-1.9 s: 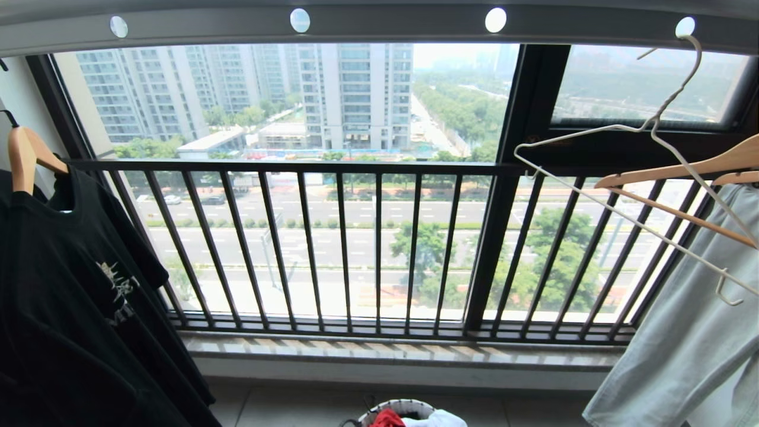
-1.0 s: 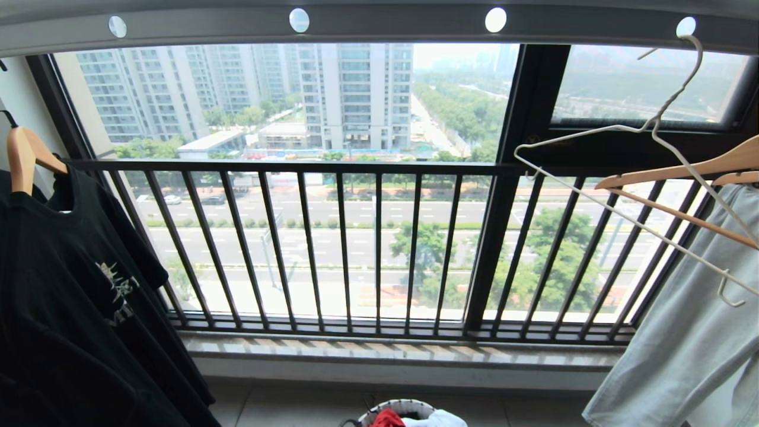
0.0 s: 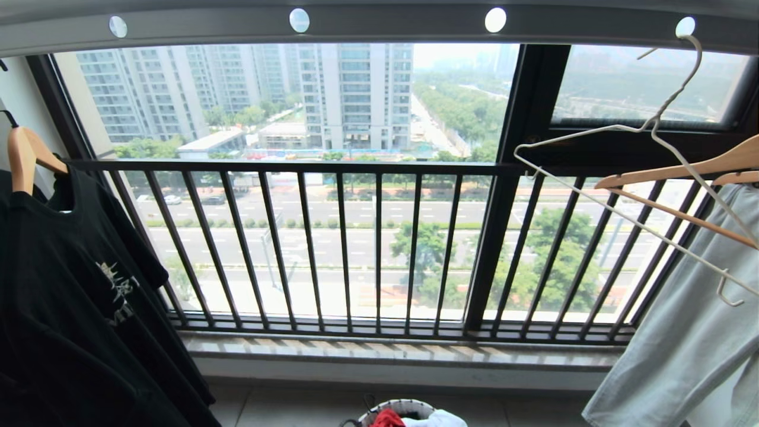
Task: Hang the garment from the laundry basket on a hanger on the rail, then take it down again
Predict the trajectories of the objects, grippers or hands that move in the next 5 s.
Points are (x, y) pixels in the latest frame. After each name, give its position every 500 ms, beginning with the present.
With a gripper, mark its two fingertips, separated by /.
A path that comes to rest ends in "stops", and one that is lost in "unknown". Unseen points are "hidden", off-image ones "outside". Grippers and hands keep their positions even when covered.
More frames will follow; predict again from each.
cream wire hanger: (659, 178) (659, 178) (659, 178) (659, 178) (659, 178) (659, 178) (659, 178) (658, 177) (657, 177) (665, 176) (676, 176)
robot's right gripper: outside outside outside outside (752, 207)/outside (712, 210)/(748, 199) (679, 229)/(721, 216) (663, 251)/(707, 236) (653, 262)/(693, 247) (672, 258)/(678, 255) (676, 261)/(682, 258)

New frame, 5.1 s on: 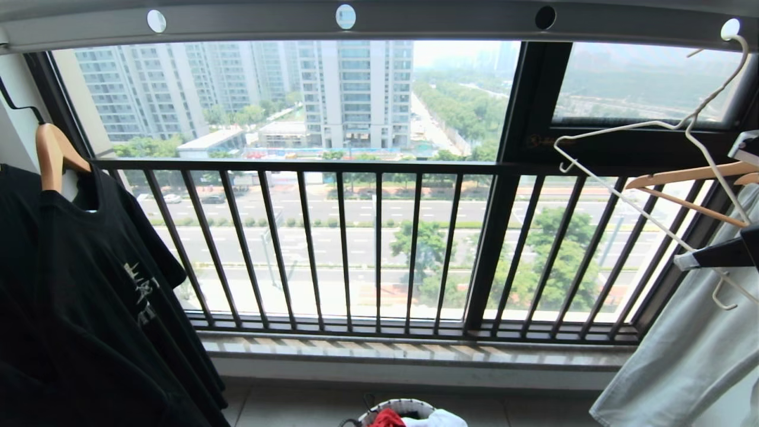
cream wire hanger: (678, 176) (689, 175) (707, 173) (729, 173) (711, 206) (667, 240) (612, 273) (562, 261) (535, 268) (524, 275) (525, 275)
robot's right gripper: (678, 260)/(684, 258) (689, 256)/(695, 253) (703, 252)/(709, 249) (726, 253)/(731, 250) (737, 313)/(739, 306) (691, 337)/(690, 330) (642, 369)/(639, 361) (584, 354)/(582, 346) (558, 354)/(556, 346) (549, 360)/(547, 352) (550, 361)/(548, 353)

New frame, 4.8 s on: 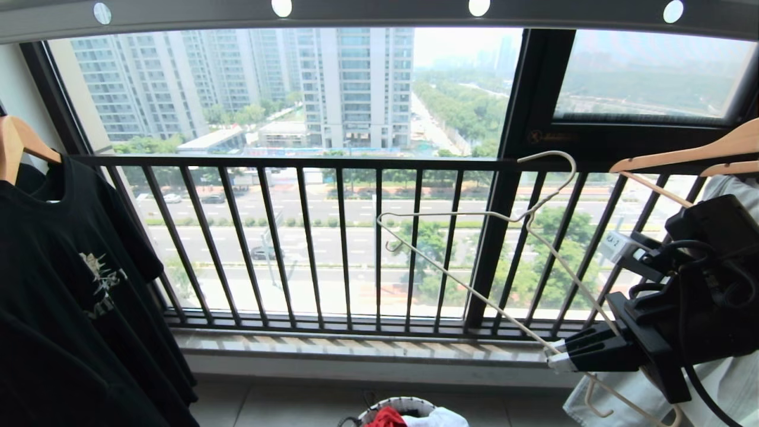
cream wire hanger: (524, 275) (525, 274) (529, 272) (532, 270) (535, 270) (537, 270) (540, 270) (548, 277) (553, 278) (554, 263) (562, 256)
red shirt: (388, 420) (387, 419) (387, 416) (388, 413) (387, 408) (387, 399) (386, 390) stops
robot's right gripper: (550, 361)/(547, 353) (552, 360)/(550, 352) (554, 358)/(552, 351) (557, 357)/(555, 350) (561, 359)/(559, 350) (562, 360)/(560, 352) (564, 360)/(561, 352) (574, 375)/(571, 365) (578, 375)/(575, 366) (570, 356)/(568, 348) (572, 348)/(570, 340)

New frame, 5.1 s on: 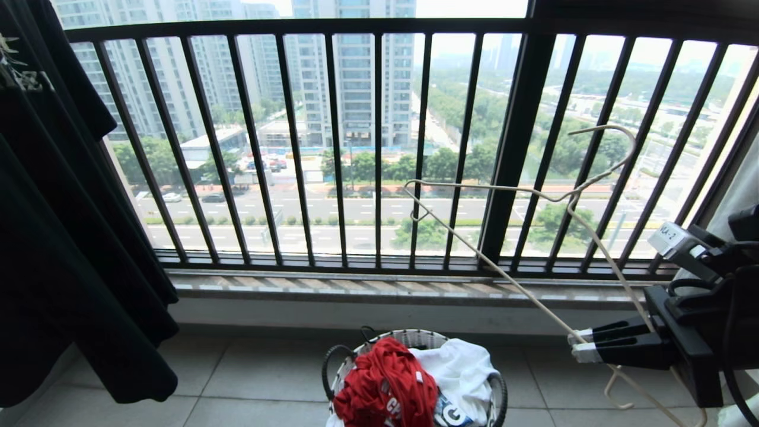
cream wire hanger: (563, 255) (571, 251) (579, 247) (590, 240) (602, 234) (612, 228) (628, 220) (639, 213) (647, 208) (656, 203) (670, 195)
red shirt: (385, 387) (385, 384) (385, 382) (386, 375) (387, 367) (387, 360) (387, 353) stops
robot's left gripper: outside outside outside outside outside outside outside outside outside outside (30, 349)/(33, 349)
robot's right gripper: (574, 347)/(573, 340) (581, 346)/(579, 338) (587, 345)/(585, 337) (595, 344)/(593, 335) (605, 345)/(602, 335) (613, 344)/(610, 334) (625, 342)/(622, 331) (634, 338)/(631, 327) (640, 336)/(637, 325) (646, 335)/(643, 323) (658, 332)/(655, 320)

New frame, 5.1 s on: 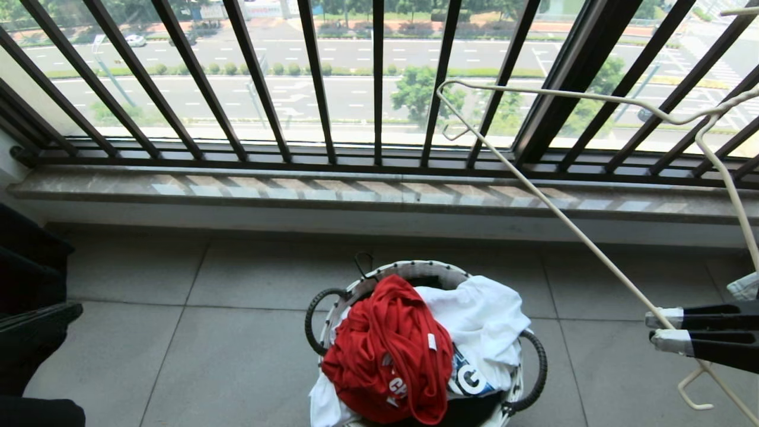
red shirt: (387, 351) (387, 351) (387, 351) (387, 351) (387, 351) (387, 352) (388, 355) (388, 358) (381, 364) stops
robot's left gripper: (79, 305)/(81, 305) (275, 291)/(277, 291) (361, 312)/(363, 313) (373, 317)/(375, 317) (381, 314)/(398, 317) (363, 309)/(405, 317) (347, 311)/(396, 330) (316, 344)/(363, 385) (292, 368)/outside (254, 378)/outside (301, 357)/(340, 415)
robot's right gripper: (658, 332)/(654, 320) (651, 321)/(648, 310) (658, 316)/(655, 305) stops

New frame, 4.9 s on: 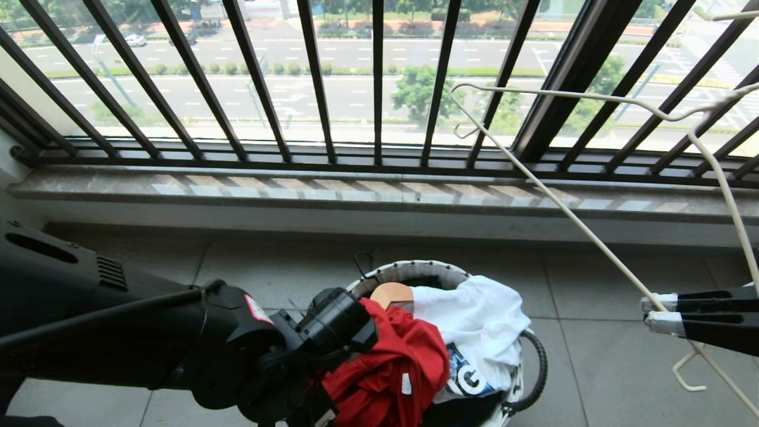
robot's left gripper: (293, 361)/(331, 422) (325, 344)/(369, 390) (320, 323)/(366, 365) (307, 305)/(355, 345) (320, 323)/(368, 369) (328, 321)/(375, 364) (325, 310)/(372, 348) (314, 293)/(364, 330) (304, 284)/(354, 319) (306, 290)/(355, 326) (310, 299)/(358, 336)

